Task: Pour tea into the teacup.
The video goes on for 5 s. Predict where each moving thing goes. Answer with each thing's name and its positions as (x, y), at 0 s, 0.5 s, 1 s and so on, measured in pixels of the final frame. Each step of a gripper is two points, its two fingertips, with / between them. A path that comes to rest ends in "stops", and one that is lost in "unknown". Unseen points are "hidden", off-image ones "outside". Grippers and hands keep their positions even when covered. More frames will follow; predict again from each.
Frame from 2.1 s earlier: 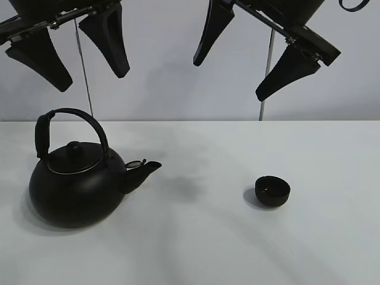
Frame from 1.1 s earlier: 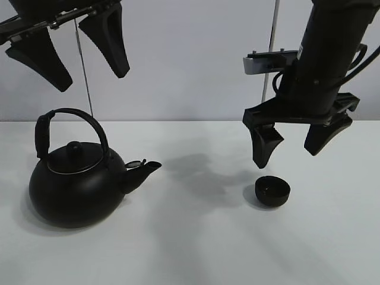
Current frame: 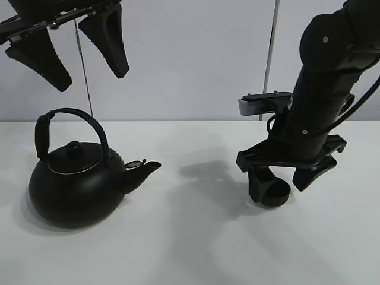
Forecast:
small black teacup: (273, 191) (267, 178) (215, 192) (208, 193) stops
left gripper: (65, 90)/(122, 77) (65, 90)/(122, 77) (65, 90)/(122, 77) (65, 90)/(122, 77) (65, 90)/(122, 77) (65, 90)/(122, 77) (65, 90)/(122, 77) (65, 90)/(122, 77) (65, 89)/(122, 76) (67, 87)/(123, 75) (58, 51)/(112, 46)
right gripper: (256, 202)/(299, 190) (253, 190)/(287, 183) (202, 206)/(235, 194) (195, 208)/(228, 195) (194, 204)/(226, 191) (191, 207)/(226, 193) (190, 167)/(241, 154) (214, 118)/(274, 117) (246, 83)/(312, 95) (246, 83)/(312, 95) (240, 71)/(303, 84)

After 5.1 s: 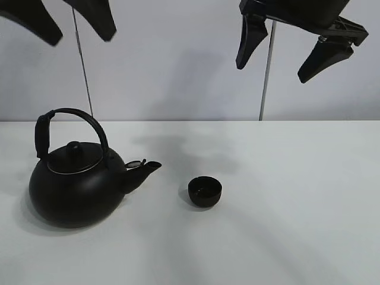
black teapot: (81, 177) (81, 177) (81, 177) (81, 177) (81, 177) (81, 176) (79, 174) (78, 175) (97, 167) (117, 157) (131, 152)
left gripper: (56, 44)/(109, 40) (52, 78)/(82, 76) (47, 113)/(55, 112) (43, 133)/(62, 137) (46, 135)/(60, 138) (48, 134)/(58, 136) (47, 126)/(55, 128) (47, 125)/(56, 126) (70, 116)/(79, 118) (96, 105)/(104, 108) (113, 99)/(120, 102)
right gripper: (239, 68)/(302, 82) (234, 50)/(294, 65) (228, 31)/(286, 48) stops

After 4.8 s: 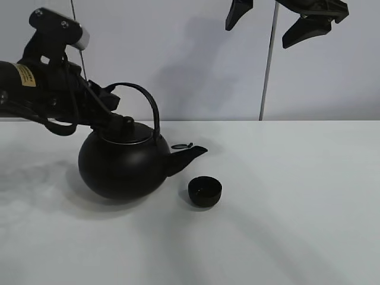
black teapot: (128, 153) (133, 152) (135, 156) (135, 158) (134, 156) (133, 155) (132, 154) (131, 154) (130, 153) (129, 152) (132, 138)
left gripper: (110, 100)/(118, 103) (116, 99)/(123, 102) (123, 101)/(130, 104) (128, 102)/(136, 106) (129, 100)/(137, 104) (130, 98)/(138, 102) (131, 98)/(138, 102) (131, 98)/(138, 102) (131, 98)/(138, 102) (131, 98)/(138, 102) (125, 84)/(132, 87)

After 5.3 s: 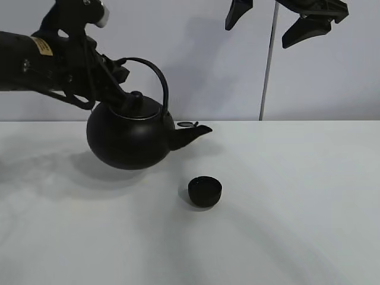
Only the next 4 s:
black teapot: (135, 125) (121, 141) (107, 156) (93, 172) (97, 173) (101, 175) stops
left gripper: (120, 71)/(127, 75) (101, 87)/(109, 91) (82, 104)/(90, 107) (64, 120)/(71, 123) (65, 116)/(79, 122) (50, 116)/(81, 125) (25, 99)/(77, 103) (5, 53)/(72, 46) (49, 61)/(115, 54)
right gripper: (227, 30)/(284, 48) (227, 30)/(284, 48) (227, 30)/(284, 48) (227, 30)/(284, 48) (227, 30)/(284, 48) (227, 30)/(284, 48) (227, 30)/(284, 48) (227, 30)/(284, 48) (228, 52)/(291, 78)

